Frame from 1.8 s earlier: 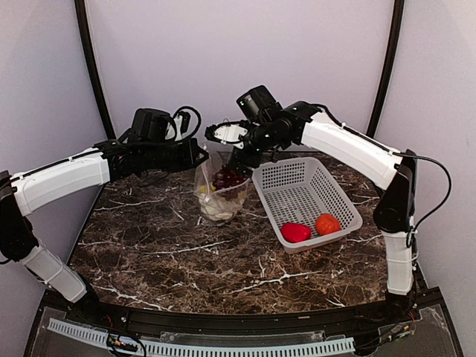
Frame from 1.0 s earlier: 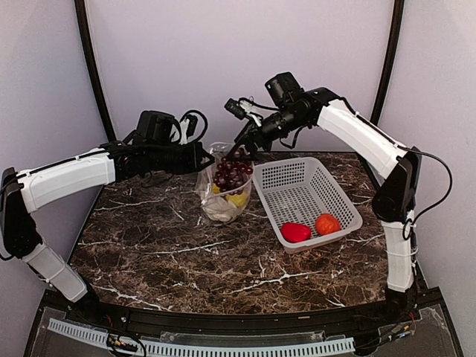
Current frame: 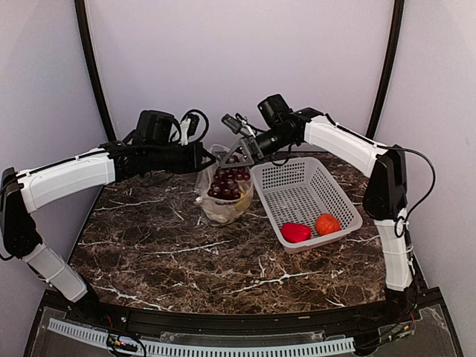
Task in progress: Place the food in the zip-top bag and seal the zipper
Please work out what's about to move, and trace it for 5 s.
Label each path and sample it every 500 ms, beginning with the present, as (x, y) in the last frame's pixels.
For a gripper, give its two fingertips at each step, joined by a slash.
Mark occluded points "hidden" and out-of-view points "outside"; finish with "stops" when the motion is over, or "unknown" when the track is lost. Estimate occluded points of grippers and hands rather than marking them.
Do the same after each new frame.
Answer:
clear zip-top bag: (225, 186) (227, 186) (231, 189) (233, 192) (231, 190) (230, 189) (229, 181) (228, 173) (232, 181) stops
purple grape bunch: (229, 181) (235, 172) (238, 184) (239, 201) (237, 199) (236, 199) (234, 196) (232, 191) (238, 199) stops
yellow toy food: (233, 197) (233, 197) (230, 194) (225, 191) (223, 189) (222, 188) (226, 185) (233, 183) stops
robot's left gripper: (214, 160)/(214, 160) (219, 154)/(219, 154) (227, 159)/(236, 160) (229, 162)/(232, 163) (225, 162)/(226, 162) (223, 163)/(228, 163) (212, 168)/(212, 168) (208, 151)/(209, 151) (219, 158)/(219, 158) stops
robot's right gripper: (222, 166)/(224, 167) (230, 152)/(232, 156) (228, 144)/(229, 152) (231, 154)/(232, 164) (252, 155)/(263, 152) (256, 183)/(256, 183) (253, 165)/(254, 165) (250, 147)/(251, 147) (286, 153)/(290, 147) (294, 210)/(299, 198) (295, 226)/(302, 215)

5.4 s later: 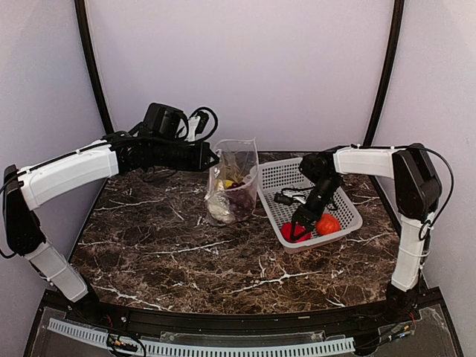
clear zip-top bag: (233, 183) (233, 183) (233, 183) (233, 183) (234, 183) (235, 183) (236, 182) (236, 180) (235, 175) (233, 170) (232, 169)
red bell pepper: (296, 232) (296, 231) (294, 187) (274, 145) (246, 152) (244, 174) (245, 182) (244, 188) (239, 188) (234, 188) (238, 182)
white cauliflower: (219, 208) (219, 208) (219, 208) (219, 208) (220, 208) (220, 207) (221, 207) (223, 207) (228, 207) (232, 208) (223, 202)
yellow toy food: (231, 185) (231, 185) (231, 185) (231, 185) (231, 185) (230, 185) (227, 185) (227, 182) (233, 177) (237, 172) (231, 174)
robot's left gripper: (218, 161)/(218, 161) (218, 162)/(218, 162) (218, 162)/(218, 162) (220, 162)/(220, 162) (222, 161)/(222, 161) (222, 159)/(222, 159) (224, 157)/(224, 157) (227, 157)/(227, 157) (224, 147)/(224, 147) (216, 160)/(216, 160) (211, 161)/(211, 161)
robot's right gripper: (293, 239)/(300, 228) (294, 240)/(301, 231) (294, 196)/(301, 186) (275, 147)/(278, 134) (242, 161)/(245, 148) (239, 165)/(246, 146) (252, 164)/(263, 144) (262, 167)/(268, 162) (244, 136)/(244, 136) (241, 135)/(241, 135) (239, 140)/(243, 139)

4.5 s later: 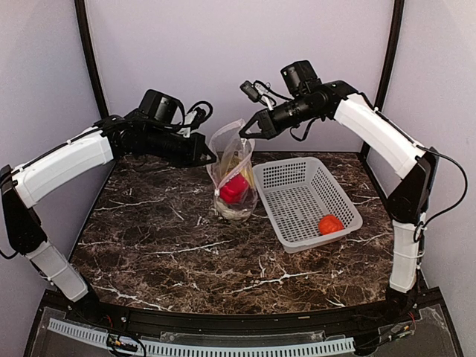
clear zip-top bag: (233, 170) (232, 169) (232, 168) (227, 181) (227, 187) stops
purple grape bunch: (239, 201) (237, 198) (235, 195) (228, 206) (228, 210) stops
red bell pepper: (234, 188) (238, 181) (242, 174) (239, 190) (240, 202) (240, 203) (241, 204) (242, 205) (242, 205) (242, 203) (242, 200)
small orange pumpkin: (330, 225) (330, 225) (330, 225) (330, 225) (330, 225) (326, 218) (315, 196) (304, 175) (265, 164) (240, 177) (240, 173)
white cauliflower: (232, 208) (223, 202) (213, 195) (204, 198) stops
yellow toy food: (237, 173) (230, 174) (223, 176) (220, 182) (228, 183) (229, 183) (230, 184) (230, 185) (231, 185) (228, 185) (223, 184)
robot's left gripper: (214, 159)/(214, 159) (212, 162)/(212, 162) (216, 135)/(216, 135) (221, 162)/(221, 162) (223, 162)/(223, 162) (224, 160)/(224, 160) stops
robot's right gripper: (241, 135)/(241, 135) (240, 139)/(243, 138) (284, 128)/(289, 122) (312, 188)/(318, 179) (322, 216)/(329, 204) (326, 233)/(337, 217) (324, 236)/(333, 223) (308, 197)/(317, 186) (264, 172)/(264, 158) (242, 191)/(247, 177) (238, 186)/(247, 169)

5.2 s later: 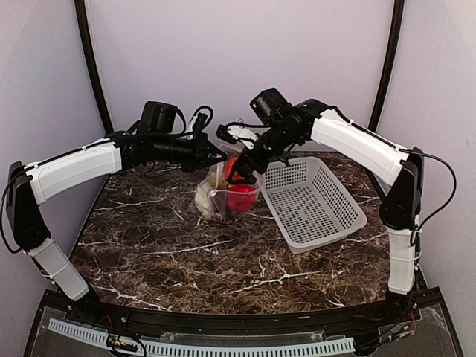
purple grape bunch: (227, 209) (226, 208) (225, 208) (225, 209) (223, 210) (221, 210) (219, 207) (217, 206) (218, 208) (218, 206) (214, 206)
red bell pepper: (241, 198) (240, 199) (240, 200) (239, 201) (239, 199) (237, 195) (237, 190) stops
small orange pumpkin: (237, 170) (237, 173) (236, 175) (235, 176) (232, 175) (224, 176) (223, 176) (224, 177) (225, 178) (224, 178) (221, 179)
white cauliflower: (205, 199) (205, 199) (205, 199) (205, 200) (206, 203) (206, 208) (206, 210) (207, 214) (207, 214) (207, 213) (203, 213)
yellow toy food: (222, 182) (222, 183) (223, 184) (223, 185) (227, 194) (236, 209) (239, 211) (240, 214) (239, 215) stops
robot's left gripper: (225, 158)/(225, 158) (220, 155)/(220, 155) (221, 156)/(221, 156) (220, 160)/(220, 160) (219, 158)/(219, 157) (208, 149)/(217, 145) (165, 153)/(176, 159) (185, 179)/(196, 187) (195, 165)/(201, 169) (199, 163)/(199, 163) (190, 159)/(190, 159)
robot's right gripper: (230, 182)/(243, 161) (255, 172)/(255, 150) (252, 201)/(247, 183) (254, 210)/(251, 202) (242, 191)/(242, 190) (241, 185)/(240, 184) (233, 164)/(233, 163) (233, 162)/(233, 161) (232, 164)/(232, 164) (233, 164)/(233, 163) (240, 151)/(242, 141)

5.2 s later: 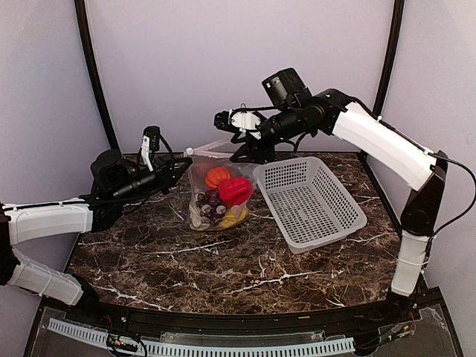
clear zip-top bag: (222, 185) (225, 188) (226, 192) (228, 194) (228, 194) (228, 194) (228, 196) (228, 196) (227, 195) (230, 200) (231, 201)
purple grape bunch: (210, 206) (210, 209) (211, 210) (211, 212) (211, 212) (211, 212) (212, 213) (212, 213) (209, 212) (213, 215) (213, 216)
red bell pepper: (235, 191) (236, 195) (237, 199) (238, 202) (238, 202) (239, 203) (239, 205) (239, 204) (237, 203) (241, 209) (242, 210)
small orange pumpkin: (218, 179) (220, 181) (220, 183) (222, 186) (222, 186) (222, 186) (222, 187) (222, 187) (221, 187) (225, 189) (225, 189)
robot's left gripper: (190, 160)/(190, 160) (193, 164)/(193, 164) (194, 169)/(194, 169) (198, 173)/(198, 173) (199, 174)/(199, 174) (200, 174)/(200, 174) (201, 174)/(204, 177) (201, 174)/(201, 174) (196, 172)/(196, 172) (195, 165)/(200, 172) (206, 167)/(209, 171)
robot's right gripper: (232, 161)/(233, 143) (207, 170)/(206, 152) (202, 172)/(201, 156) (201, 170)/(200, 154) (201, 173)/(200, 161) (201, 171)/(201, 167) (201, 171)/(201, 169) (201, 171)/(200, 168) (204, 168)/(204, 165) (218, 170)/(218, 167) (216, 174)/(216, 172)

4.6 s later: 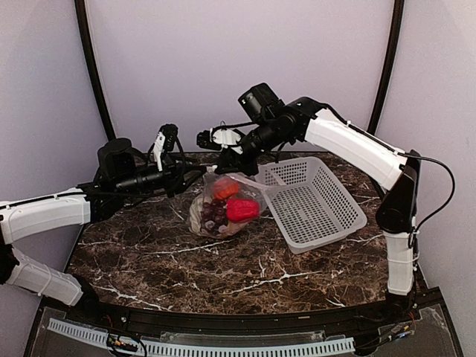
clear zip-top bag: (231, 201) (231, 201) (231, 199) (230, 199) (227, 199) (227, 197) (226, 196) (225, 189) (225, 183) (228, 200) (232, 236)
purple grape bunch: (213, 216) (213, 216) (213, 216) (214, 215) (215, 213) (216, 213) (215, 212) (212, 206) (210, 202) (212, 214) (217, 238)
red bell pepper: (242, 210) (242, 210) (242, 208) (242, 207) (242, 201) (243, 201) (243, 201) (240, 194) (239, 188) (241, 208) (246, 244)
small orange pumpkin: (225, 189) (225, 189) (225, 189) (225, 188) (223, 187) (225, 187) (227, 188) (225, 183) (225, 179) (230, 192) (241, 220)
robot's left gripper: (200, 163)/(205, 169) (206, 167)/(209, 171) (208, 171)/(208, 172) (204, 170)/(204, 170) (199, 168)/(199, 168) (197, 167)/(197, 167) (194, 167)/(194, 167) (190, 160)/(190, 160) (193, 135)/(193, 135) (191, 168)/(193, 171) (150, 143)/(170, 154)
robot's right gripper: (217, 172)/(217, 170) (215, 173)/(215, 171) (216, 172)/(216, 169) (217, 171)/(217, 168) (239, 169)/(239, 166) (263, 171)/(263, 168) (280, 174)/(280, 170) (278, 166)/(278, 162) (251, 148)/(252, 141) (277, 139)/(279, 125) (317, 142)/(326, 131)

